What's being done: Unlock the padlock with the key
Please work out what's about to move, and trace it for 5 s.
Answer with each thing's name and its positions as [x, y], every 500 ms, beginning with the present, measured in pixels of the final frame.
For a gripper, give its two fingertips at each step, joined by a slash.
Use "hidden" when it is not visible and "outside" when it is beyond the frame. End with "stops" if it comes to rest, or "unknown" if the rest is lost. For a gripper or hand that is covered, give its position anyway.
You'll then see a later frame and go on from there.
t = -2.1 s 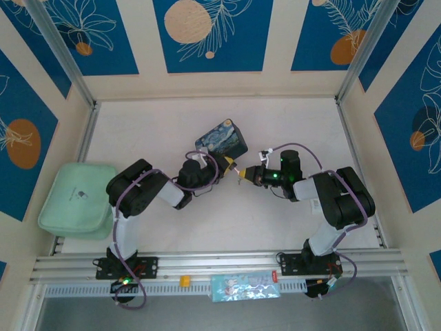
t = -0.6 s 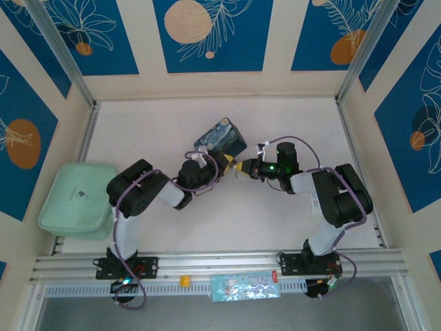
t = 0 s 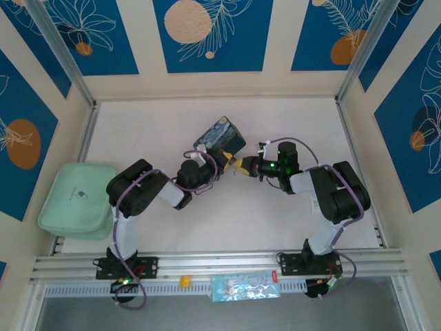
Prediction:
blue painted tin box: [220, 139] [219, 139] [218, 137] [217, 136] [217, 136] [219, 138] [220, 139] [227, 143] [231, 146] stops
small black padlock: [231, 159] [230, 157] [230, 154] [229, 153] [228, 152] [230, 154] [232, 157] [236, 161] [238, 164] stops
small silver keys on a ring: [234, 168] [234, 164] [234, 163] [234, 162] [234, 161] [235, 162] [237, 165] [241, 169] stops
robot's left gripper: [231, 158]/[231, 157] [231, 155]/[231, 154] [231, 153]/[231, 152] [229, 151]/[229, 150] [229, 152]/[229, 151] [230, 154]/[230, 153] [232, 156]/[232, 155] [236, 158]/[236, 157] [239, 163]/[239, 162] stops
robot's right gripper: [236, 164]/[236, 164] [235, 161]/[235, 161] [236, 159]/[236, 159] [234, 156]/[234, 156] [234, 157]/[234, 157] [235, 158]/[235, 158] [235, 160]/[236, 162] [240, 157]/[243, 161] [243, 160]/[246, 163] [241, 167]/[244, 169] [242, 172]/[244, 173]

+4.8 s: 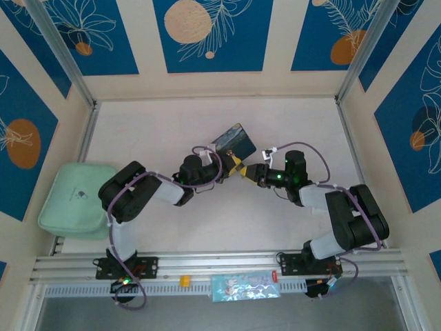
blue painted tin box: [232, 146] [231, 145] [229, 145] [229, 145] [229, 143] [229, 138] [229, 134] [227, 130] [222, 117] [219, 111] [221, 125]
small black padlock: [238, 164] [238, 164] [237, 163] [237, 163] [235, 158] [234, 153] [234, 151] [232, 148] [229, 136] [228, 132] [229, 145]
small silver keys on a ring: [243, 172] [241, 172] [242, 172] [242, 172] [240, 166] [239, 161] [240, 160] [237, 157] [234, 147] [232, 143] [233, 156]
robot's left gripper: [239, 163]/[239, 162] [238, 162]/[239, 162] [237, 162]/[238, 161] [238, 163]/[238, 162] [237, 158]/[237, 157] [237, 153]/[237, 153] [236, 151]/[237, 151] [235, 151]/[236, 151] [231, 138]/[231, 137] [231, 128]/[231, 128] [231, 146]/[231, 146]
robot's right gripper: [241, 171]/[244, 174] [243, 171]/[243, 171] [242, 170]/[242, 170] [242, 168]/[242, 168] [240, 163]/[240, 163] [239, 158]/[239, 158] [239, 156]/[239, 156] [238, 157]/[238, 157] [234, 144]/[234, 144] [235, 133]/[235, 134] [236, 149]/[235, 152]

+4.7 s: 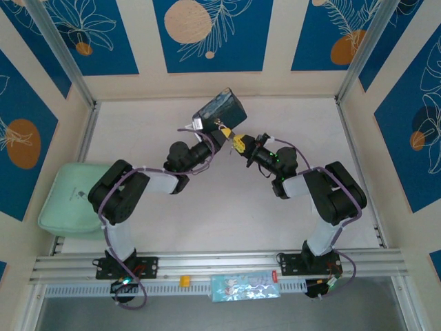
blue painted tin box: [219, 112] [222, 134] [223, 147] [220, 147] [219, 148] [219, 151] [219, 152] [218, 152] [218, 153] [219, 155] [219, 157]
small black padlock: [228, 133] [230, 152] [231, 165] [230, 167] [228, 169] [223, 168] [222, 168] [222, 168] [225, 168] [226, 170] [225, 173]
small silver keys on a ring: [232, 145] [234, 163] [235, 174] [234, 174] hidden hidden hidden hidden [230, 178] [229, 179] [228, 181]
robot's left gripper: [230, 132]/[230, 132] [231, 155]/[231, 155] [231, 166]/[231, 165] [231, 166]/[231, 165] [231, 168]/[231, 167] [230, 167]/[231, 166] [226, 167]/[227, 166] [226, 165]/[227, 164] [227, 168]/[228, 168] [225, 171]/[226, 171] [226, 174]/[226, 174]
robot's right gripper: [235, 137]/[235, 137] [239, 156]/[238, 160] [245, 156]/[249, 159] [236, 183]/[243, 181] [234, 180]/[241, 175] [232, 175]/[239, 169] [230, 173]/[234, 169] [231, 170]/[232, 170] [232, 174]/[232, 174] stops

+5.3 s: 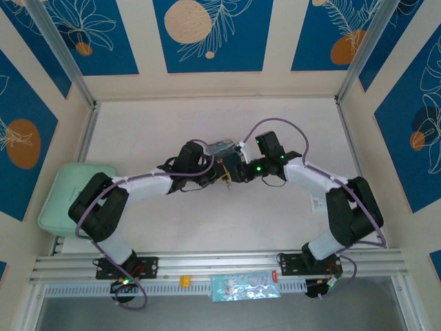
blue painted tin box: [220, 157] [220, 157] [219, 157] [218, 157] [216, 156] [216, 155] [211, 158] [209, 160] stops
small black padlock: [225, 173] [224, 173] [223, 173] [223, 171] [223, 170] [223, 171] [217, 183] [218, 185] [218, 185] hidden hidden
small silver keys on a ring: [228, 183] hidden hidden hidden [226, 181] [227, 183] [220, 190] [222, 191] [221, 190] hidden hidden
robot's left gripper: [225, 174]/[226, 174] [226, 173]/[226, 173] [225, 172]/[226, 172] [225, 170]/[225, 170] [223, 171]/[224, 170] [224, 170]/[225, 169] [218, 181]/[219, 181] [212, 187]/[218, 184] [206, 180]/[216, 175] [185, 174]/[193, 166] [178, 177]/[186, 167]
robot's right gripper: [229, 176]/[232, 174] [226, 184]/[234, 179] [227, 182]/[232, 178] [228, 178]/[229, 178] [224, 180]/[225, 180] [224, 179]/[226, 179] [231, 172]/[238, 172] [235, 172]/[243, 170] [230, 178]/[239, 175] [216, 193]/[224, 186] [217, 191]/[223, 184]

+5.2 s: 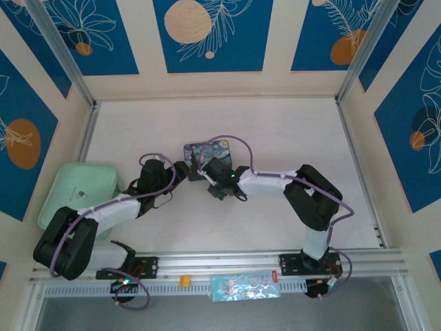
robot's left gripper: [178, 176]/[187, 167] [175, 168]/[182, 158] [179, 161]/[186, 152] [181, 158]/[188, 149] [184, 158]/[191, 150] [186, 157]/[192, 150] [185, 157]/[190, 150] [173, 148]/[181, 139] [148, 159]/[164, 148] [149, 163]/[166, 152] [148, 167]/[165, 155]
robot's right gripper: [218, 186]/[221, 184] [219, 183]/[219, 183] [218, 186]/[222, 180] [217, 179]/[218, 177] [216, 179]/[216, 177] [211, 176]/[211, 175] [209, 177]/[209, 176] [212, 182]/[212, 181] [245, 180]/[246, 179] [270, 180]/[271, 180] [265, 179]/[266, 179]

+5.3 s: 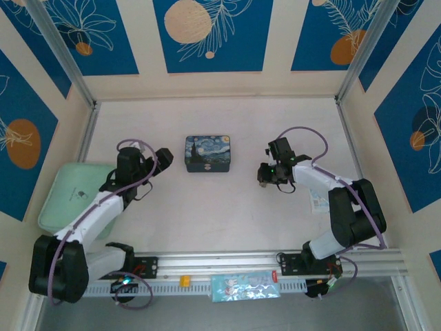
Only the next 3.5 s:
robot's left gripper: [151, 166]/[168, 154] [150, 161]/[168, 150] [134, 159]/[157, 151] [125, 160]/[150, 156] [120, 163]/[145, 161] [128, 166]/[152, 166] [128, 158]/[153, 158] [128, 158]/[153, 158]
robot's right gripper: [262, 177]/[267, 178] [262, 164]/[272, 165] [289, 152]/[298, 154] [285, 152]/[301, 153] [281, 155]/[303, 156] stops

